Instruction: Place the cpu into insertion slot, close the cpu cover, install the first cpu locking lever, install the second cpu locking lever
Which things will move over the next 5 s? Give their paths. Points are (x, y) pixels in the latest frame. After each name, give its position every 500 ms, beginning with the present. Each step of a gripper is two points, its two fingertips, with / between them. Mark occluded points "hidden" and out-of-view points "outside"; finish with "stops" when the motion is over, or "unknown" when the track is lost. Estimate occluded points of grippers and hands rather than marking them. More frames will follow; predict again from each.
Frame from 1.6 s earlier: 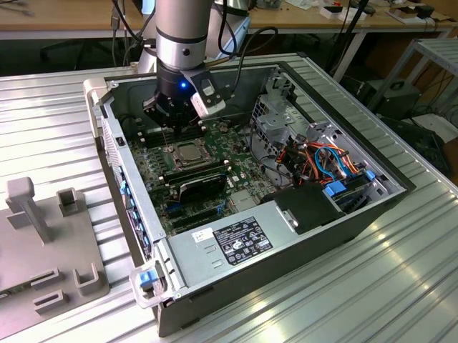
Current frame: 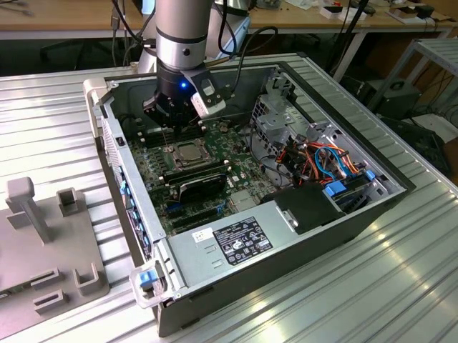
gripper: (178, 142)/(178, 142) (178, 142)/(178, 142) (177, 142)/(177, 142) (174, 143)/(174, 143) (169, 145)/(169, 145) (166, 145)/(166, 145) (164, 144)/(164, 144) (163, 142)/(162, 142) (162, 140)/(161, 141) (162, 140)/(162, 140) (167, 139)/(167, 139)

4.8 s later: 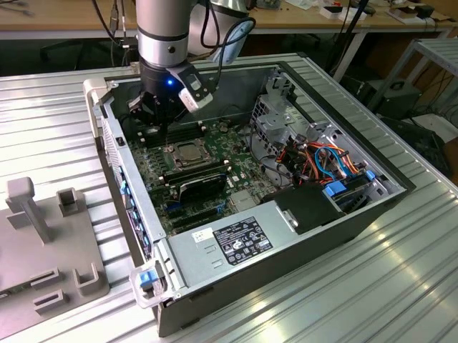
thin metal CPU locking lever: (166, 134) (173, 134) (178, 136) (179, 136) (179, 137) (180, 138) (180, 139) stops
gripper: (165, 139)/(165, 139) (171, 138)/(171, 138) (173, 137)/(173, 137) (174, 138)/(173, 139) (174, 136)/(174, 136) (179, 136)/(178, 136) (184, 136)/(184, 136) (188, 136)/(187, 136) (190, 137)/(190, 137) stops

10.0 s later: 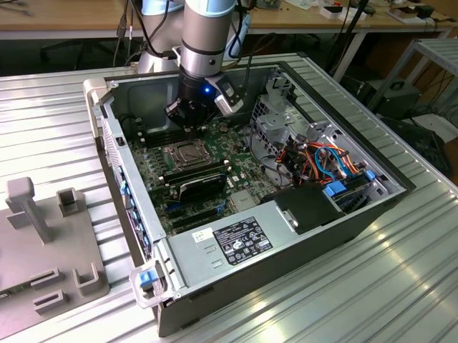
gripper: (192, 140)/(192, 140) (192, 140)/(192, 140) (192, 140)/(192, 140) (193, 141)/(192, 141) (196, 142)/(196, 142) (200, 142)/(200, 142) (202, 141)/(201, 141) (203, 139)/(203, 139) (206, 143)/(206, 143) (208, 147)/(208, 147) (211, 151)/(211, 151)

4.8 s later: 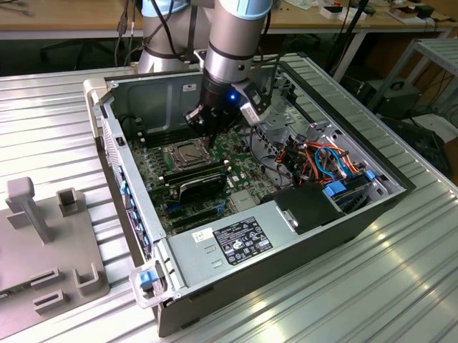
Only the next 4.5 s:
gripper: (210, 149)/(210, 150) (212, 153)/(212, 153) (209, 156)/(209, 156) (207, 158)/(207, 158) (208, 160)/(207, 160) (203, 162)/(202, 162) stops

